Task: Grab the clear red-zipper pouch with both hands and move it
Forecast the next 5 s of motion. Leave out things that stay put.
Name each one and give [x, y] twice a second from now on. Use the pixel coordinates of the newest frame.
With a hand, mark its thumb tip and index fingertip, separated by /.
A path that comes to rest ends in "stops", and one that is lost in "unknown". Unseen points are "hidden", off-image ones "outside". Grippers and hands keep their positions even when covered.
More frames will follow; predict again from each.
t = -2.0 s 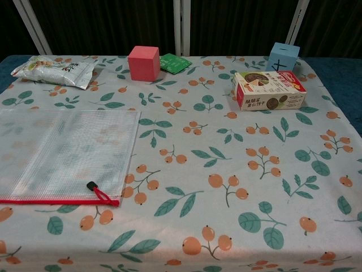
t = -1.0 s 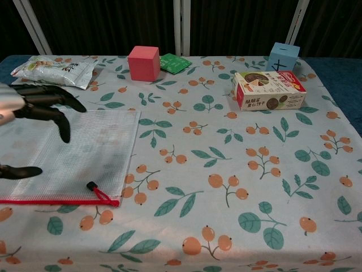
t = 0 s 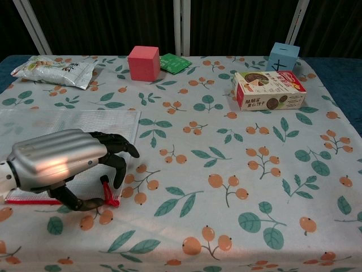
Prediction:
clear mesh pouch with red zipper: [43, 153] [43, 153] [43, 153] [43, 153] [43, 152] [35, 145] [25, 131] [24, 125] [24, 122] stops
left robot hand: [103, 201]/[117, 188] [102, 197]/[110, 188] [102, 198]/[109, 190] [102, 198]/[105, 192] [102, 189]/[103, 183] [75, 155]/[72, 149] [40, 114]/[37, 109] [22, 94]/[17, 90] [14, 85]/[9, 81] stops
right robot hand: outside outside outside outside outside outside [239, 87]/[192, 43] [135, 113]/[81, 73] [86, 119]/[50, 94] [67, 117]/[47, 99] [53, 107]/[48, 100]

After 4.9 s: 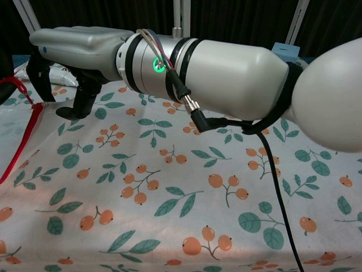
clear mesh pouch with red zipper: [25, 122] [29, 116] [36, 109] [45, 99] [57, 80] [79, 63] [112, 55] [140, 53] [151, 63] [169, 118] [186, 152]
left robot hand: [15, 85]/[10, 80] [8, 83]/[3, 79] [9, 84]/[4, 78] [15, 86]/[8, 81] [16, 99]/[8, 94] [28, 124]/[14, 124] [53, 145]/[38, 146] [61, 157]/[53, 153] [49, 157]/[45, 154] [34, 137]/[36, 90] outside
right robot hand: [57, 112]/[50, 104] [37, 87]/[37, 83] [35, 60]/[36, 56] [34, 35]/[35, 31] [31, 2]/[32, 0] outside outside outside outside [211, 50]/[183, 18] [284, 88]/[254, 35]

